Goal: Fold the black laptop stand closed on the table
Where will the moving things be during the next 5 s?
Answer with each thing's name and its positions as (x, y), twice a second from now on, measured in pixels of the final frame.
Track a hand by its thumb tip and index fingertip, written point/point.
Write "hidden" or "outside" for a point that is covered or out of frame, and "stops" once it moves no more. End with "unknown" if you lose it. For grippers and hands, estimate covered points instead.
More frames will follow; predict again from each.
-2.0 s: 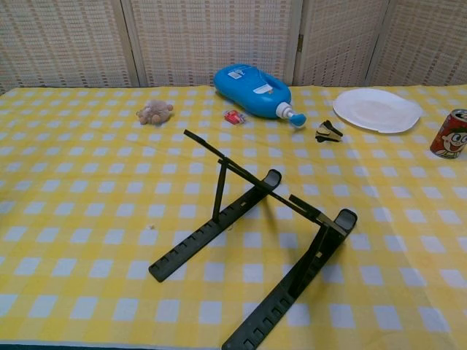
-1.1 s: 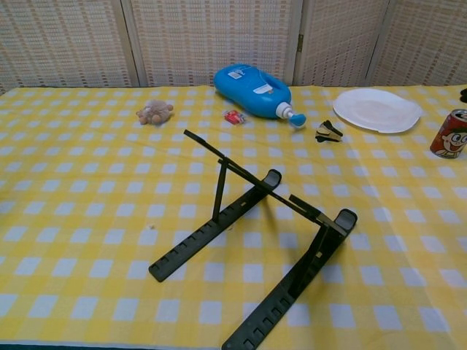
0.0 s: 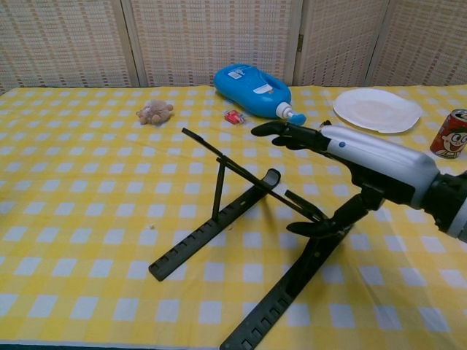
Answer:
black laptop stand: (263, 226) (272, 203) (286, 188) (294, 184) (296, 184) (296, 184) (296, 184) (298, 183) (301, 181) (305, 179) (309, 180)
right robot hand: (287, 227)/(252, 131) (293, 173)/(297, 77) (347, 134)/(339, 55) (356, 119)/(343, 48) (362, 128)/(348, 59) (364, 153)/(350, 87) (355, 164)/(343, 112) (352, 164)/(345, 137) (354, 157)/(358, 149) (357, 152)/(369, 151) (368, 150)/(367, 134)

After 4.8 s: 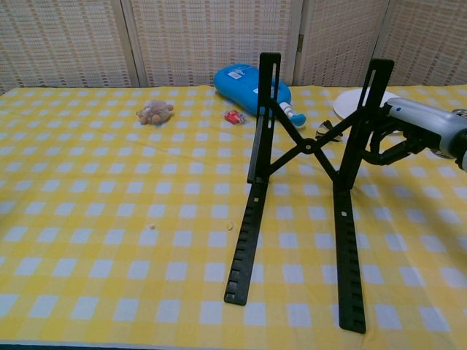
right robot hand: (359, 152)/(374, 152) (379, 148)/(360, 115) (411, 133)/(383, 91) (466, 109)/(435, 45) (422, 101)/(369, 37) (329, 125)/(273, 68) (229, 171)/(194, 128) (231, 172)/(211, 139) (228, 171)/(200, 132) (331, 86)/(305, 53) (393, 47)/(367, 12)

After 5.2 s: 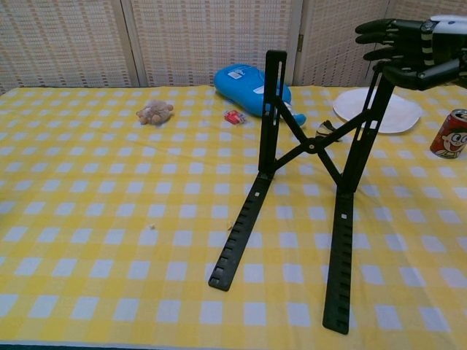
black laptop stand: (307, 179) (295, 214) (291, 234) (291, 234) (291, 234) (291, 234) (284, 234) (268, 233) (249, 232) (244, 233) (242, 239)
left robot hand: outside outside outside (69, 155)/(112, 72) (136, 188)/(184, 108) (170, 217)/(221, 141) (181, 226)/(229, 149) (180, 228)/(226, 151) (180, 230)/(223, 155) (181, 235)/(224, 160) (190, 243)/(233, 167)
right robot hand: (383, 70)/(356, 30) (430, 96)/(354, 38) (426, 143)/(354, 82) (394, 190)/(334, 129) (371, 208)/(326, 164) (371, 212)/(342, 181) (356, 217)/(328, 189) (332, 219)/(303, 193) (312, 217)/(283, 192) (306, 217)/(278, 192) (296, 220)/(267, 194)

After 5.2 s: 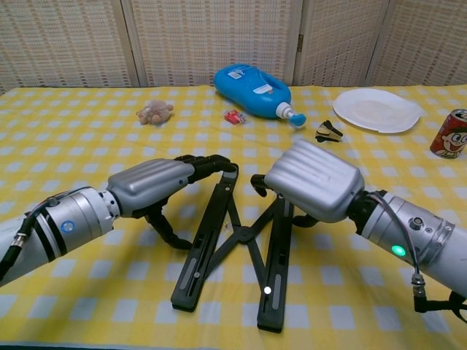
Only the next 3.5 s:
black laptop stand: (242, 241) (239, 248) (239, 251) (239, 251) (239, 251) (244, 251) (245, 238) (244, 236)
left robot hand: (193, 246)/(236, 169) (201, 255)/(244, 175) (187, 244)/(229, 163) (150, 209)/(188, 125) (134, 200)/(170, 118) (129, 201)/(162, 119) (126, 201)/(158, 119) (117, 191)/(148, 109)
right robot hand: (293, 221)/(263, 195) (280, 224)/(251, 197) (278, 229)/(228, 187) (293, 254)/(202, 204) (298, 271)/(200, 241) (287, 272)/(190, 248) (270, 255)/(216, 239) (279, 222)/(212, 183)

